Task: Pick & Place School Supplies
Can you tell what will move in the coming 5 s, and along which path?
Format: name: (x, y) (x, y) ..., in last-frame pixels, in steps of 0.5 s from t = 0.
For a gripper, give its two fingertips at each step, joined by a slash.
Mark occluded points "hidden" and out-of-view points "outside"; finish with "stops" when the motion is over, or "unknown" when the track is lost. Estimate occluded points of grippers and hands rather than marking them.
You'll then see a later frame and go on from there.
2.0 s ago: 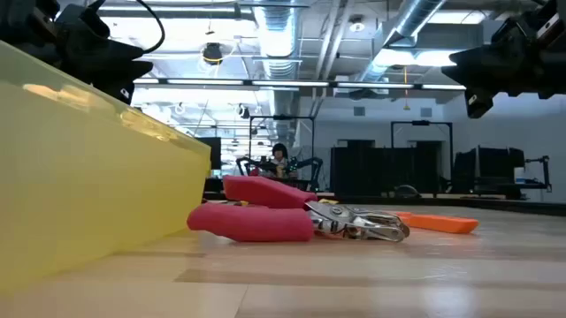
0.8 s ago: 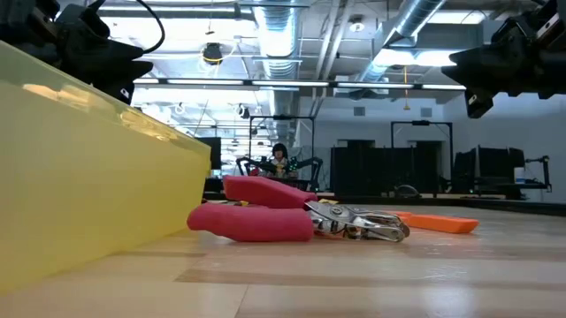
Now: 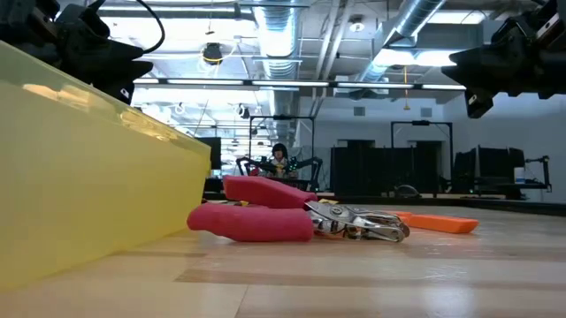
robot's left gripper: (153, 68)/(144, 57) (153, 68)/(144, 57) (153, 68)/(144, 57) (154, 69)/(146, 59) (155, 67)/(147, 61) (152, 12)/outside (151, 12)/outside (156, 6)/outside (239, 9)/outside (266, 60)/(264, 51) (258, 85)/(245, 70)
robot's right gripper: (445, 69)/(439, 78) (445, 69)/(439, 78) (445, 69)/(439, 78) (445, 69)/(439, 78) (445, 69)/(439, 78) (459, 6)/(454, 16) outside outside outside outside outside

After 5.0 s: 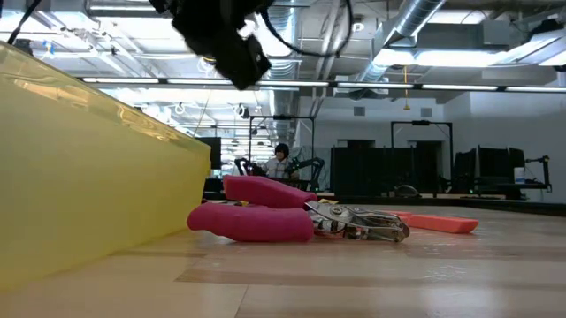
pink-handled hole punch: (294, 215) (294, 215) (294, 215) (294, 215) (294, 215) (306, 162) (356, 98) (328, 108) (279, 144) (270, 169) (271, 169)
robot's left gripper: (258, 85)/(245, 70) (305, 136)/(301, 114) (259, 163)/(250, 145) (252, 188)/(244, 174) (250, 200)/(245, 192) (257, 189)/(257, 187) (352, 130)/(353, 128) (302, 115)/(304, 115) (257, 156)/(259, 156) (249, 180)/(250, 179) (250, 177)/(251, 177)

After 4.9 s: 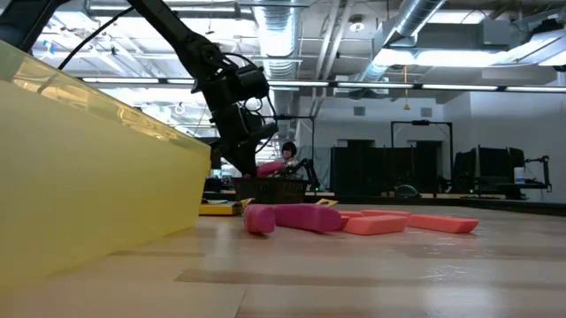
robot's left gripper: (250, 177)/(252, 177) (254, 175)/(258, 173) (258, 174)/(267, 171) (267, 171)/(275, 167) (304, 125)/(302, 116) (293, 141)/(297, 138) (273, 152)/(278, 150) (289, 139)/(284, 134) (279, 159)/(268, 154) (272, 203)/(260, 200) (281, 198)/(273, 192)

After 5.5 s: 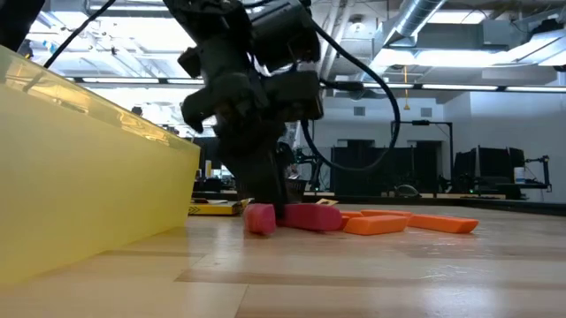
pink-handled hole punch: (288, 218) (297, 214) (274, 148) (283, 135) (278, 134) (290, 159) (288, 167) (281, 170) (281, 178) stops
robot's left gripper: (285, 222)/(278, 218) (283, 238)/(280, 238) (272, 162)/(270, 158) (279, 142)/(282, 141) (272, 139)/(275, 138) (287, 168)/(290, 166) (273, 171)/(277, 170) (270, 176)/(273, 175) (264, 177)/(279, 172) (283, 115)/(293, 107) outside

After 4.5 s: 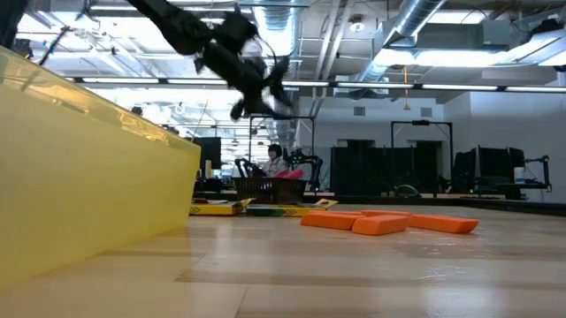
yellow colored pencil box: (288, 209) (288, 209) (288, 209) (288, 209) (288, 209) (288, 209) (288, 209) (288, 209) (288, 209) (280, 209) (275, 209)
robot's left gripper: (283, 115)/(293, 107) outside outside (253, 95)/(255, 86) (240, 126)/(243, 118) (244, 111)/(246, 103) (225, 112)/(227, 104) stops
robot's right gripper: outside outside outside (359, 56)/(363, 64) (346, 112)/(351, 117) (293, 115)/(299, 124) (284, 91)/(288, 101) (319, 156)/(326, 164) (326, 180)/(334, 187) (307, 200)/(316, 209) (306, 197)/(314, 206)

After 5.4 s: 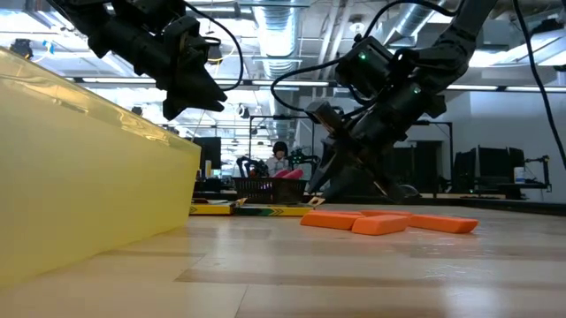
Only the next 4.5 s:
yellow colored pencil box: (275, 209) (269, 201) (279, 162) (263, 99) hidden hidden hidden hidden hidden hidden
robot's left gripper: (223, 109)/(226, 101) (223, 109)/(226, 101) (222, 113)/(225, 105) (221, 116)/(224, 109) (217, 118)/(221, 112) (218, 116)/(222, 110) (219, 116)/(222, 109) (221, 114)/(224, 107) (214, 119)/(215, 113) (195, 142)/(193, 137)
robot's right gripper: (306, 198)/(314, 206) (309, 201)/(309, 201) (297, 136)/(297, 136) (292, 68)/(292, 68) (214, 1)/(214, 1) outside outside outside outside outside

